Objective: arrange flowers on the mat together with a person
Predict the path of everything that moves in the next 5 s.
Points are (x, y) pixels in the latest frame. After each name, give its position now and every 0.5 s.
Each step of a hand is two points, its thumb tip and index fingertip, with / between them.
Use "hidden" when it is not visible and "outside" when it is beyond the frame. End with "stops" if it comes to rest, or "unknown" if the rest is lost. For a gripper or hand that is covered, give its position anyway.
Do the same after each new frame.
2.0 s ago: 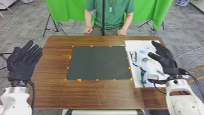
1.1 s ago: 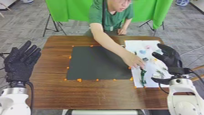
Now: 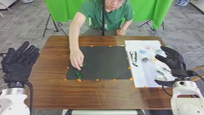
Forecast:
olive branched sprig with buds: (165, 74) (165, 74) (165, 74) (165, 74) (165, 74) (165, 74) (156, 73) (134, 67) (113, 62) (100, 65) (96, 70)
left robot hand: (11, 49)/(27, 42) (11, 49)/(27, 42) (11, 49)/(27, 43) (12, 50)/(28, 43) (15, 51)/(30, 45) (18, 52)/(32, 46) (20, 52)/(34, 46) (23, 52)/(37, 46) (26, 51)/(39, 46) (30, 51)/(43, 46) (32, 51)/(44, 46)
right robot hand: (156, 56)/(161, 47) (156, 57)/(162, 47) (158, 58)/(164, 49) (164, 66)/(175, 57) (167, 73)/(178, 68) (168, 78)/(176, 73) (161, 76)/(167, 71) (140, 69)/(145, 64) (119, 63)/(123, 57) (106, 65)/(110, 60) (102, 71)/(106, 65)
human hand on the left: (82, 65)/(80, 69) (85, 63)/(81, 67) (86, 26)/(84, 31) (98, 25)/(96, 28) stops

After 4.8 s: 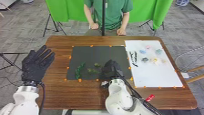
dark forked sprig: (134, 58) (134, 58) (134, 58) (134, 58) (134, 58) (134, 58) (134, 58) (134, 58) (128, 62) (121, 65) (114, 69)
left robot hand: (33, 51)/(45, 46) (30, 51)/(42, 46) (28, 52)/(40, 46) (27, 52)/(40, 47) (27, 52)/(40, 47) (26, 52)/(39, 47) (9, 52)/(25, 46) (1, 53)/(16, 46) (0, 53)/(15, 46) stops
right robot hand: (102, 70)/(106, 65) (102, 73)/(106, 66) (102, 76)/(106, 68) (102, 76)/(105, 67) (101, 75)/(105, 66) (109, 64)/(109, 58) (138, 49)/(139, 39) (152, 46)/(160, 33) (154, 47)/(163, 34) (155, 48)/(164, 36) (155, 50)/(164, 37)
human hand on the left: (98, 25)/(96, 28) (98, 25)/(96, 28) (98, 25)/(96, 28) (98, 25)/(96, 28) (98, 25)/(96, 28) (98, 25)/(96, 28) (97, 24)/(96, 27) (88, 31)/(86, 35) (93, 43)/(91, 46) (103, 56)/(101, 59) (113, 68)/(111, 71)

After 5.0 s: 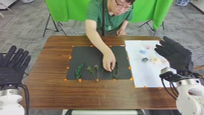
grey-blue flower: (145, 60) (145, 60) (145, 60) (143, 60) (131, 59) (119, 58) (104, 59) (83, 61) (70, 63) hidden hidden
left robot hand: (0, 54)/(14, 46) (1, 54)/(16, 47) (2, 55)/(18, 48) (4, 57)/(19, 50) (3, 57)/(17, 50) (1, 57)/(15, 50) (5, 56)/(18, 48) (17, 51)/(30, 45) (24, 48)/(37, 42) (21, 47)/(35, 41) (19, 46)/(33, 40)
right robot hand: (155, 50)/(164, 37) (150, 57)/(154, 45) (146, 62)/(146, 52) (143, 62)/(142, 52) (132, 61)/(131, 53) (121, 59)/(119, 53) (106, 60)/(104, 54) (84, 62)/(81, 57) (72, 64)/(68, 59) (73, 65)/(70, 60) (74, 66)/(70, 60)
human hand on the left: (113, 68)/(111, 71) (103, 43)/(101, 46) (96, 24)/(94, 27) stops

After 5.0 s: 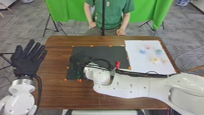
white daisy: (155, 61) (155, 61) (155, 61) hidden (155, 61) (155, 61) (134, 56) (98, 52) (89, 57) (85, 59) (85, 59)
left robot hand: (19, 46)/(33, 40) (9, 49)/(26, 43) (3, 50)/(20, 45) (3, 49)/(18, 43) (10, 47)/(23, 41) (16, 46)/(29, 40) (16, 44)/(30, 38) (13, 44)/(27, 38) (11, 47)/(26, 40) (10, 48)/(25, 41) (9, 48)/(24, 41)
right robot hand: (74, 66)/(70, 60) (78, 60)/(73, 49) (95, 52)/(90, 41) (129, 48)/(129, 37) (147, 51)/(153, 39) (148, 53)/(154, 42) (144, 52)/(150, 40) (144, 51)/(149, 39) (145, 51)/(150, 39) (151, 50)/(154, 38) (161, 59)/(164, 49)
human hand on the left: (96, 24)/(94, 27) (96, 24)/(94, 27) (96, 24)/(94, 27) (91, 25)/(88, 28) (94, 37)/(93, 39) (128, 56)/(131, 55) (131, 57)/(133, 58) (99, 49)/(96, 52) (90, 54)/(87, 56) (88, 32)/(85, 35) (94, 22)/(92, 25)

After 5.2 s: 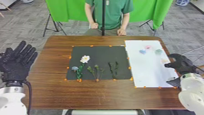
small peach flower: (164, 61) (164, 61) hidden hidden hidden hidden hidden hidden hidden hidden (94, 65)
left robot hand: (9, 49)/(24, 42) (7, 50)/(22, 44) (9, 51)/(24, 44) (11, 51)/(25, 45) (13, 51)/(27, 45) (16, 52)/(30, 45) (18, 52)/(32, 46) (20, 52)/(33, 46) (22, 51)/(35, 46) (22, 52)/(35, 47) (19, 53)/(33, 47)
right robot hand: (165, 65)/(169, 56) (174, 60)/(175, 50) (170, 61)/(170, 53) (166, 63)/(166, 56) (153, 61)/(152, 56) (125, 55)/(123, 50) (106, 53)/(104, 48) (99, 58)/(97, 53) (92, 63)/(91, 58) (91, 63)/(91, 55) (102, 53)/(102, 44)

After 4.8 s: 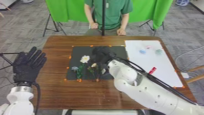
light blue flower: (143, 52) hidden (143, 52) (143, 52) (142, 51) (133, 54) (118, 59) (104, 64) (101, 65) stops
left robot hand: (22, 52)/(35, 47) (14, 53)/(29, 48) (4, 54)/(17, 46) (0, 53)/(12, 46) (0, 53)/(13, 46) (0, 53)/(14, 46) (1, 52)/(15, 45) (1, 52)/(15, 45) (4, 53)/(18, 46) (7, 54)/(21, 48) (10, 56)/(24, 50)
right robot hand: (91, 61)/(93, 51) (118, 41)/(115, 33) (150, 48)/(156, 36) (164, 53)/(173, 40) (163, 57)/(172, 44) (161, 58)/(169, 46) (160, 58)/(165, 46) (159, 58)/(161, 47) (158, 56)/(161, 46) (157, 54)/(160, 44) (156, 51)/(160, 43)
human hand on the left: (98, 25)/(96, 28) (98, 25)/(96, 28) (89, 27)/(87, 30) (103, 39)/(103, 40) (129, 49)/(132, 48) (129, 45)/(131, 45) (113, 35)/(114, 37) (98, 25)/(96, 28) (95, 24)/(93, 27) (97, 25)/(95, 28) (98, 26)/(96, 29)

